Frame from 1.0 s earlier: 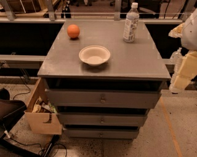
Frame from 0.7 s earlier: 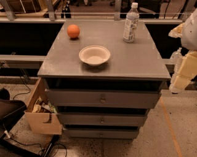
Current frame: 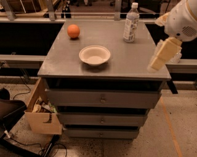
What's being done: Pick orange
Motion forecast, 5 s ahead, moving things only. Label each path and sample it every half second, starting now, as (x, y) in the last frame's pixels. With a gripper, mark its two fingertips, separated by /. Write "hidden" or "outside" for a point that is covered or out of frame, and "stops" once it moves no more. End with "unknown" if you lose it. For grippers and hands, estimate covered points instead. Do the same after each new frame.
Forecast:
robot gripper: (151, 71)/(149, 68) (130, 52)/(128, 50) (107, 35)/(106, 32) (107, 33)/(106, 30) (104, 31)/(103, 28) (92, 29)/(91, 26) (77, 27)/(77, 24) (69, 31)/(70, 26) (61, 34)/(63, 28) (62, 36)/(64, 29) (63, 36)/(65, 29)

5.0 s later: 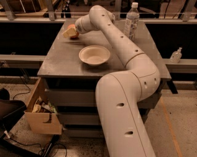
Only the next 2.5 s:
orange: (73, 31) (72, 31) (71, 31) (71, 30) (74, 21) (78, 13)
robot gripper: (63, 36)/(65, 29) (64, 35)/(66, 29) (64, 34)/(66, 29) (64, 33)/(66, 28) (67, 24)/(69, 19) (70, 16)/(72, 12)

